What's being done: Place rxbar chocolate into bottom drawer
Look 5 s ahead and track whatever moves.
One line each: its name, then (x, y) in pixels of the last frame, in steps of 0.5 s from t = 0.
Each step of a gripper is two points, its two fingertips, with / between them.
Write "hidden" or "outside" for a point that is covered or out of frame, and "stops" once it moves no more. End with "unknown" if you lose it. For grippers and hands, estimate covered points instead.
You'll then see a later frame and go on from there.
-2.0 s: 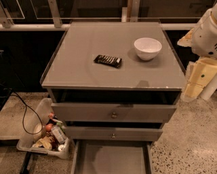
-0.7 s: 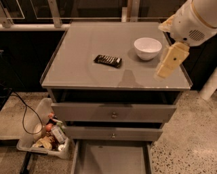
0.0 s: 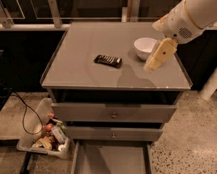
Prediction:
robot gripper with yellow fingers: (146, 71)/(147, 60) (143, 70)/(144, 60) (136, 68)/(137, 59) (130, 68)/(131, 57) (125, 68)/(126, 57) (121, 69)/(122, 57) (118, 68)/(120, 57) (119, 63)/(120, 52) (118, 65)/(120, 54) (117, 71)/(118, 59) (115, 77)/(117, 64)

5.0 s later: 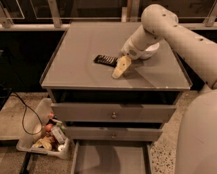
black rxbar chocolate bar: (108, 61) (108, 61) (108, 61) (108, 61) (107, 61) (107, 61) (107, 61) (117, 66) (130, 71) (142, 78) (145, 89)
robot gripper with yellow fingers: (115, 77)/(117, 64) (112, 74)/(114, 61) (109, 72)/(112, 59) (109, 68)/(111, 61) (110, 66)/(111, 62) (110, 66)/(111, 62) (110, 66)/(111, 62) (121, 71)/(121, 61) (134, 77)/(134, 66) (148, 85)/(148, 76) (152, 96)/(151, 93)

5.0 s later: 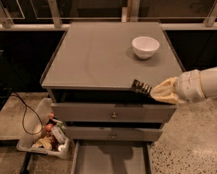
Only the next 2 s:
robot gripper with yellow fingers: (152, 96)/(151, 93) (146, 102)/(146, 99) (141, 108)/(141, 105) (141, 111)/(141, 103) (141, 119)/(141, 97)

